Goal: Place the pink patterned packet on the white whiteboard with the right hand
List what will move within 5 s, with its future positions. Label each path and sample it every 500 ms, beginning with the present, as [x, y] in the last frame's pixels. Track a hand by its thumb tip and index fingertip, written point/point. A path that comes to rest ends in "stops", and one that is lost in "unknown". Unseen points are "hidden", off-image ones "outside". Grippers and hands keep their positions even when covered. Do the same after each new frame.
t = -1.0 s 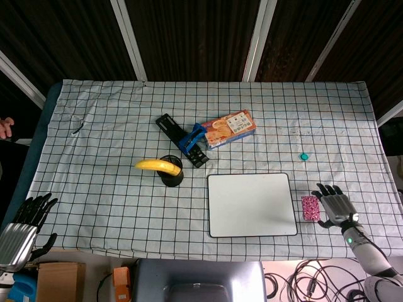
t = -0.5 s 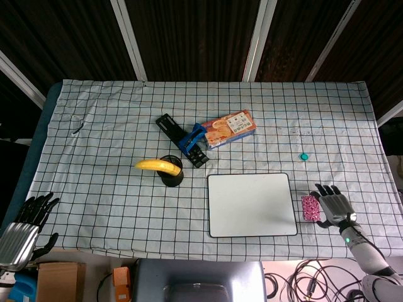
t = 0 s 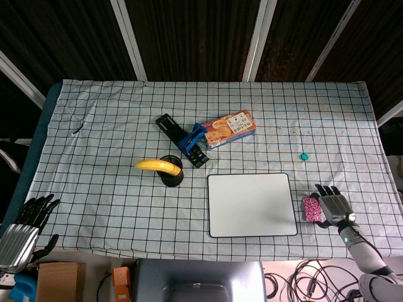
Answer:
pink patterned packet: [312, 209] [306, 200] [276, 194] [265, 197] stops
small teal round cap: [304, 157] [304, 157] [304, 157] [304, 157] [304, 157] [304, 157] [304, 157] [306, 159] [306, 166] stops
left robot hand: [57, 235]/[59, 200] [58, 235]/[60, 200] [58, 235]/[61, 200] [58, 235]/[61, 200] [60, 233]/[64, 199] stops
right robot hand: [315, 222]/[310, 196] [310, 213]/[305, 186] [281, 206]/[275, 181] [280, 206]/[272, 175] [319, 176]/[320, 150] [312, 172]/[313, 148] [307, 173]/[306, 150] [306, 175]/[305, 154] [312, 180]/[311, 160] [312, 177]/[312, 156] [307, 177]/[306, 156]

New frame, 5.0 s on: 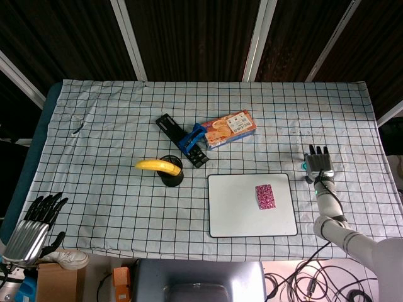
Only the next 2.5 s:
small teal round cap: [306, 166] [306, 169] [306, 172] [305, 171] [277, 181] [266, 194]
right robot hand: [307, 177]/[306, 156] [308, 177]/[307, 159] [307, 178]/[306, 162] [305, 176]/[305, 163] [278, 187]/[276, 175] [269, 199]/[264, 188]

